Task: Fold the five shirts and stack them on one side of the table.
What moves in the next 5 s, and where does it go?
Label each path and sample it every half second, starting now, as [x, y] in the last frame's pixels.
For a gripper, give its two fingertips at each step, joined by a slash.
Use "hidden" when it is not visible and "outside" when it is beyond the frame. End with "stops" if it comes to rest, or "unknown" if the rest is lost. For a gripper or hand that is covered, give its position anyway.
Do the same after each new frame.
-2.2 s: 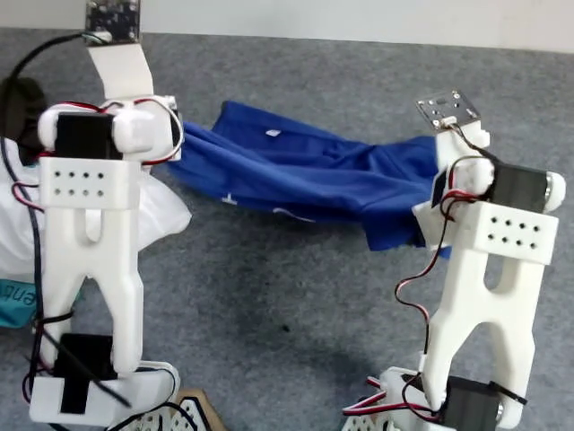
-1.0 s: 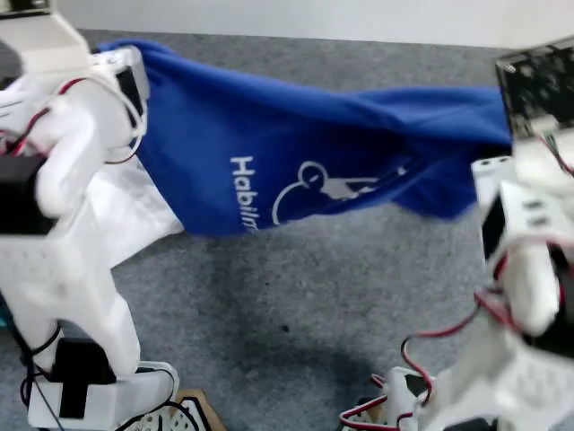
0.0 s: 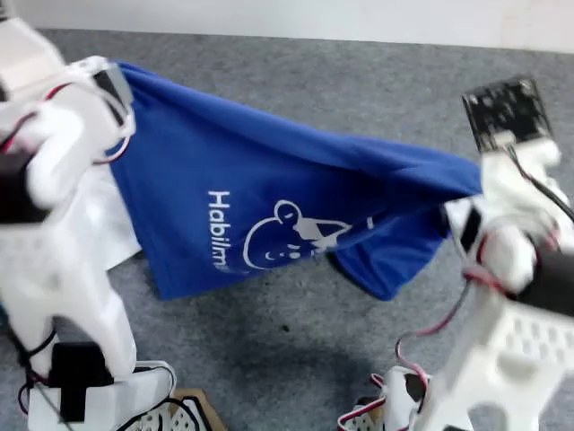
blue printed t-shirt: [278, 184] [290, 196] [305, 202] [305, 202] [305, 202] [305, 202] [305, 202] [302, 198] [302, 197] [306, 200] [320, 215]
left gripper: [118, 69]/[109, 73] [171, 67]/[152, 75] [209, 64]/[166, 82] [215, 118]/[170, 133] [222, 172]/[174, 184] [212, 204]/[174, 212] [192, 221]/[172, 224] [179, 217]/[172, 219] [175, 212]/[168, 213] [174, 202]/[166, 205] [168, 177]/[150, 180]
right gripper: [455, 195]/[463, 193] [447, 153]/[460, 151] [430, 151]/[457, 145] [413, 197]/[440, 188] [395, 242]/[424, 230] [386, 268]/[412, 256] [382, 280]/[403, 270] [391, 277]/[399, 273] [400, 264]/[407, 260] [417, 255]/[425, 252] [441, 273]/[449, 273]

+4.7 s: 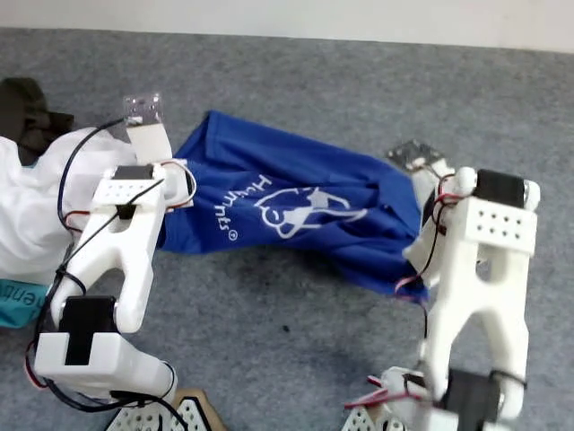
blue printed t-shirt: [309, 201] [328, 224] stops
left gripper: [175, 194]/[164, 197] [164, 165]/[140, 170] [193, 195]/[163, 200] [216, 227]/[176, 227] [217, 249]/[173, 245] [206, 254]/[167, 251] [193, 255]/[161, 253] [185, 261]/[156, 256] [193, 251]/[162, 247] [221, 244]/[186, 239] [211, 242]/[194, 240]
right gripper: [424, 261]/[431, 259] [453, 281]/[460, 282] [437, 273]/[445, 274] [426, 265]/[436, 262] [396, 286]/[418, 278] [402, 301]/[428, 294] [418, 312]/[446, 309] [411, 308]/[441, 307] [403, 295]/[435, 296] [397, 298]/[430, 299] [398, 302]/[430, 303]

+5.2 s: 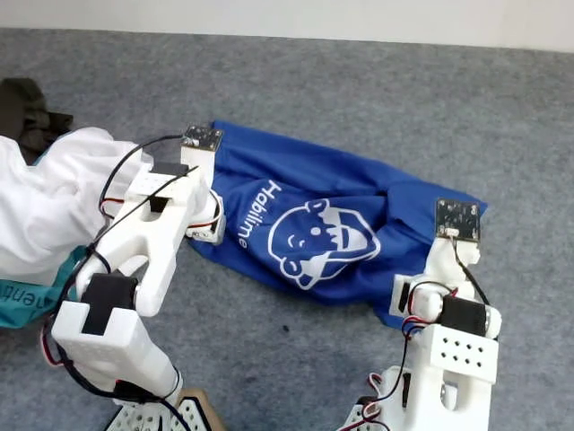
blue printed t-shirt: [330, 225] [328, 224] [325, 224] [322, 226] [321, 227] [320, 228] [320, 228] [320, 228] [320, 227] [322, 215] [322, 196]
left gripper: [203, 242]/[196, 241] [192, 227]/[186, 225] [173, 226]/[166, 224] [164, 230]/[157, 229] [161, 236]/[155, 235] [161, 238]/[154, 237] [161, 238]/[154, 237] [161, 239]/[155, 238] [162, 239]/[156, 238] [158, 216]/[152, 217] [146, 182]/[139, 185]
right gripper: [398, 304]/[430, 305] [398, 307]/[429, 308] [396, 313]/[425, 312] [393, 318]/[422, 314] [390, 322]/[416, 316] [398, 325]/[422, 321] [410, 329]/[430, 327] [411, 330]/[424, 329] [419, 322]/[425, 322] [451, 281]/[458, 282] [484, 213]/[492, 215]

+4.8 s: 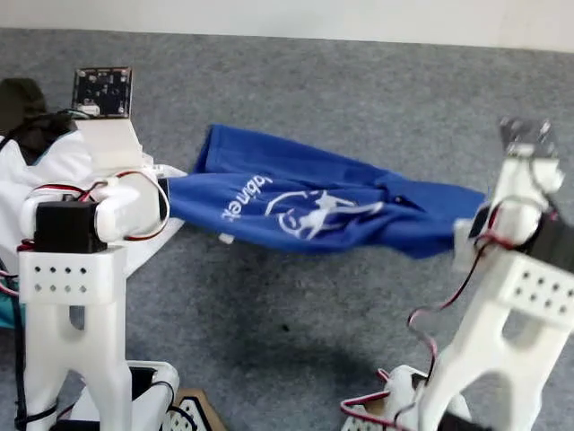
blue printed t-shirt: [323, 201] [321, 188] [326, 167] [322, 135] [325, 105] [347, 154] [348, 187] [345, 194] [343, 195] stops
left gripper: [151, 192]/[143, 194] [140, 167]/[133, 171] [130, 115]/[122, 119] [116, 60]/[109, 62] [112, 31]/[106, 32] [161, 123]/[152, 126] [228, 191]/[180, 197] [265, 247]/[208, 245] [276, 275]/[229, 268] [278, 284]/[244, 276] [281, 290]/[258, 281]
right gripper: [478, 225]/[485, 227] [494, 195]/[501, 197] [497, 143]/[505, 145] [494, 93]/[502, 94] [521, 47]/[529, 48] [512, 88]/[520, 90] [498, 114]/[507, 116] [488, 120]/[496, 122] [482, 124]/[490, 125] [480, 128]/[488, 130] [479, 131]/[486, 133]

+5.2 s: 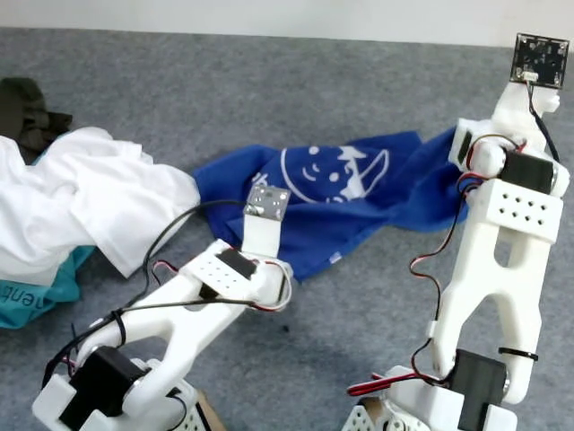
blue printed t-shirt: [340, 197] [339, 197] [337, 194] [336, 180] [329, 161] [330, 155] [330, 148] [336, 110] [349, 93] [344, 127] [327, 171]
left gripper: [284, 287]/[262, 280] [281, 282]/[271, 279] [274, 262]/[268, 261] [235, 187]/[229, 190] [183, 96]/[175, 100] [183, 73]/[175, 77] [183, 49]/[175, 54] [235, 15]/[226, 18] [261, 2]/[251, 4] [241, 31]/[232, 34] [206, 119]/[198, 122]
right gripper: [479, 131]/[486, 133] [474, 135]/[481, 136] [469, 142]/[476, 144] [476, 150]/[483, 152] [497, 138]/[505, 139] [495, 121]/[503, 123] [492, 104]/[500, 106] [491, 39]/[499, 41] [495, 8]/[503, 10] [485, 41]/[493, 42] [471, 119]/[478, 121]

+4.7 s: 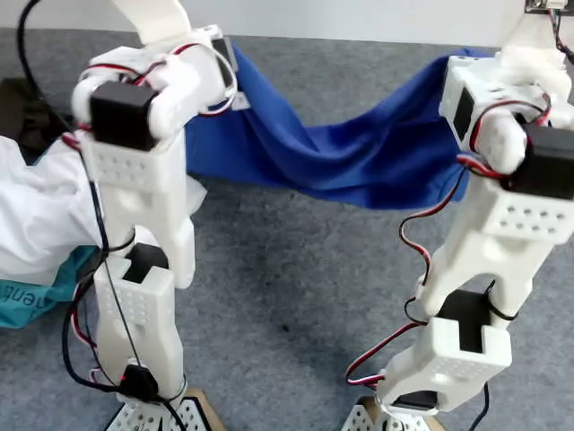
blue printed t-shirt: [335, 150] [321, 185] [308, 233] [308, 243] [308, 247] [308, 248] [308, 248] [308, 248] [308, 248] [308, 247] [310, 233]
left gripper: [225, 51]/[216, 55] [194, 164]/[187, 166] [178, 305]/[170, 303] [218, 303]/[160, 299] [226, 262]/[154, 261] [230, 189]/[172, 192] [240, 145]/[194, 153] [243, 142]/[205, 152] [250, 146]/[213, 154] [226, 146]/[220, 148] [231, 110]/[225, 112]
right gripper: [476, 65]/[484, 66] [467, 155]/[474, 157] [422, 272]/[429, 271] [397, 305]/[418, 298] [406, 297]/[436, 291] [415, 227]/[446, 222] [408, 161]/[439, 158] [391, 149]/[420, 147] [402, 146]/[418, 145] [416, 144]/[422, 144] [425, 115]/[431, 116]

